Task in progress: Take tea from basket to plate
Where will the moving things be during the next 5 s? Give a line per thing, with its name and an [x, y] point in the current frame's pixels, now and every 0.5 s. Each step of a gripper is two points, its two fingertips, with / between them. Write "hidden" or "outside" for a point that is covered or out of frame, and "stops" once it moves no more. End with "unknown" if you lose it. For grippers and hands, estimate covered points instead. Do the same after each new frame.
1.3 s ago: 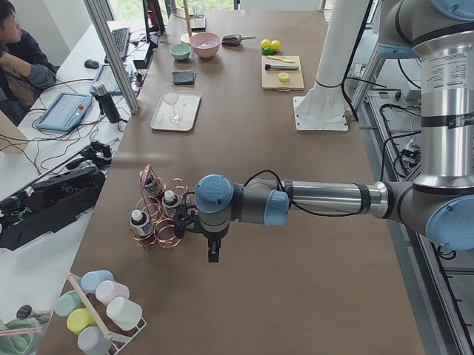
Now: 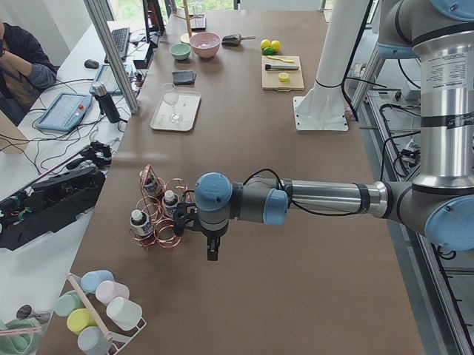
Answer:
robot's left gripper: [214, 254]/[216, 227] [213, 254]/[216, 227] [213, 254]/[216, 226] [209, 251]/[213, 224] [206, 251]/[211, 224] [202, 244]/[208, 218] [204, 240]/[210, 214] [205, 239]/[212, 213] [202, 232]/[211, 207] [188, 217]/[211, 202] [163, 194]/[192, 191]

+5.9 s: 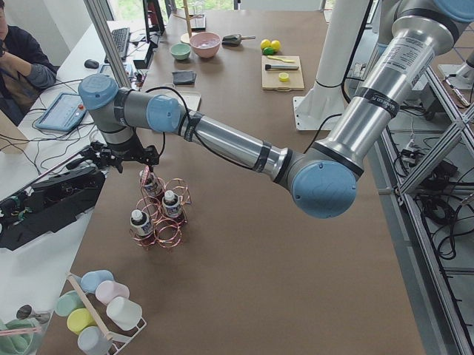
copper wire basket: [161, 212] [161, 212] [161, 212] [161, 212] [162, 209] [170, 197] [177, 186] [186, 170] [200, 144] [214, 117] [234, 103]
tea bottle with white cap: [153, 188] [153, 188] [153, 188] [153, 188] [154, 185] [160, 174] [166, 163] [174, 148] [189, 125] [204, 101] [224, 89]
tea bottle with white cap: [143, 227] [143, 227] [143, 227] [143, 227] [145, 224] [152, 212] [159, 200] [169, 183] [185, 156] [202, 128] [223, 112]
tea bottle with white cap: [173, 208] [173, 208] [173, 208] [173, 208] [175, 205] [181, 193] [187, 180] [195, 164] [208, 138] [222, 112] [242, 98]
robot's left gripper: [123, 171]/[152, 171] [129, 176]/[156, 176] [132, 182]/[159, 181] [135, 184]/[161, 182] [144, 180]/[155, 180] [147, 173]/[153, 173] [152, 158]/[159, 158] [162, 132]/[169, 132] [181, 102]/[187, 102] [203, 76]/[208, 76] [226, 64]/[231, 63]
robot's right gripper: [241, 3]/outside [241, 3]/outside [241, 3]/outside [241, 3]/outside [240, 3]/outside [240, 3]/outside [237, 6]/outside [234, 13]/[232, 7] [224, 19]/[222, 14] [215, 18]/[210, 13] [212, 15]/[206, 12]

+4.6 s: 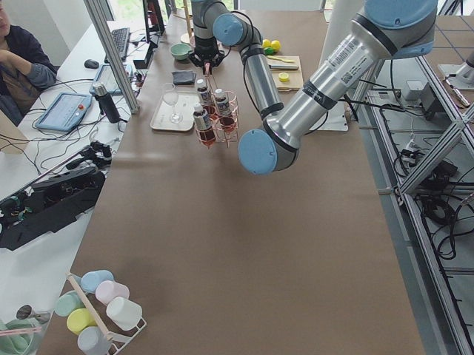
copper wire basket: [216, 114] [237, 101] [245, 97] stops
tea bottle with white cap: [206, 98] [227, 87] [235, 84] stops
tea bottle with white cap: [204, 124] [226, 110] [235, 106] stops
tea bottle with white cap: [224, 109] [245, 96] [253, 92] stops
robot's left gripper: [206, 74]/[211, 74] [228, 63]/[233, 62] [242, 58]/[246, 58] [244, 61]/[248, 61] stops
robot's right gripper: [215, 17]/[209, 12] [212, 17]/[205, 13] [213, 33]/[207, 30] [216, 43]/[209, 40] [222, 55]/[215, 51] [229, 62]/[221, 56] [235, 69]/[227, 63] [239, 67]/[231, 61] [243, 69]/[235, 63] stops

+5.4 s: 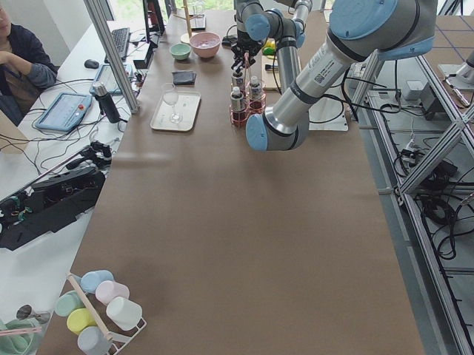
copper wire basket: [247, 98] [247, 98] [247, 98] [247, 98] [247, 98] [247, 98] [237, 103] [225, 108] [209, 118] [180, 144] [172, 167]
tea bottle with white cap: [238, 84] [239, 80] [237, 73] [232, 64] [226, 55] [219, 53] [206, 53] [193, 55] [181, 58] [175, 69] [177, 77]
tea bottle with white cap: [238, 106] [238, 106] [238, 106] [238, 106] [238, 106] [238, 106] [227, 112] [215, 119] [197, 130] [164, 156] [154, 180]
tea bottle with white cap: [256, 94] [256, 94] [255, 94] [255, 94] [255, 94] [255, 94] [244, 99] [233, 104] [217, 114] [189, 141] [180, 162]
robot's left gripper: [244, 63]/[249, 63] [244, 63]/[249, 63] [244, 64]/[248, 64] [244, 65]/[248, 64] [244, 65]/[248, 64] [243, 66]/[248, 66] [233, 64]/[238, 64] [219, 69]/[224, 68] [196, 83]/[202, 83] [171, 106]/[177, 106] [147, 137]/[154, 138]
robot's right gripper: [238, 73]/[232, 69] [236, 73]/[233, 70] [237, 63]/[233, 61] [230, 50]/[226, 48] [221, 38]/[218, 36] [214, 35]/[211, 33] [198, 32]/[195, 30] [186, 33]/[184, 30] [169, 43]/[166, 40] [167, 60]/[166, 56] [173, 70]/[171, 66]

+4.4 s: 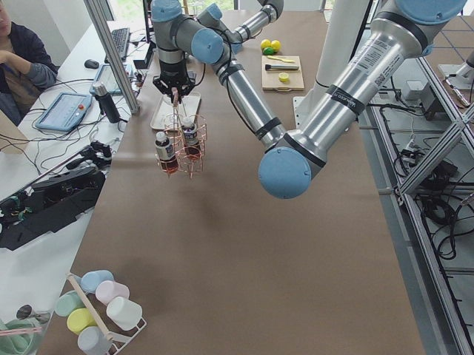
copper wire basket: [181, 141] [174, 164] [167, 186] [166, 201] [165, 215] [164, 223] [162, 221] [161, 220] [163, 220] [165, 220] [168, 220]
tea bottle with white cap: [175, 67] [176, 76] [178, 84] stops
tea bottle with white cap: [166, 153] [155, 176] [146, 199] [145, 215] [145, 231] [144, 240] [141, 238] [141, 237] [143, 237] [145, 237] [147, 237]
tea bottle with white cap: [190, 138] [182, 159] [174, 179] [174, 194] [173, 209] [172, 217] [170, 215] [170, 214] [172, 214] [174, 215] [176, 215]
robot's left gripper: [175, 102]/[181, 102] [150, 133]/[156, 133] [141, 162]/[148, 162] [135, 181]/[142, 180] [138, 191]/[145, 191] [139, 192]/[146, 193] [140, 190]/[147, 191] [142, 190]/[149, 191] [143, 190]/[150, 191] [143, 190]/[152, 191] [135, 186]/[161, 187]
robot's right gripper: [166, 57]/[164, 54] [173, 69]/[171, 66] [175, 73]/[173, 69] [177, 74]/[174, 68] [182, 71]/[176, 61] [197, 47]/[192, 37] [216, 41]/[214, 33] [234, 24]/[233, 15] [241, 10]/[241, 2] [244, 7]/[246, 0] [246, 8]/[248, 2]

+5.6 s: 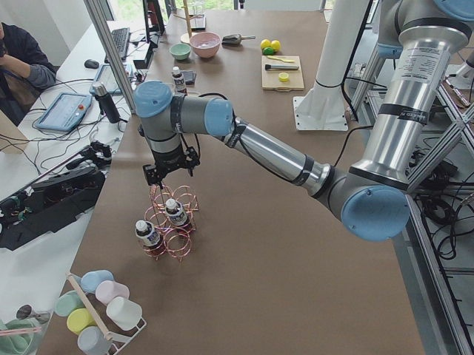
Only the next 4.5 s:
robot's left gripper: [161, 186]/[189, 176] [192, 214]/[206, 191] [211, 239]/[217, 212] [229, 265]/[234, 238] [236, 270]/[238, 242] [235, 263]/[236, 236] [235, 262]/[235, 235] [234, 261]/[235, 234] [234, 259]/[235, 233] [231, 258]/[233, 231]

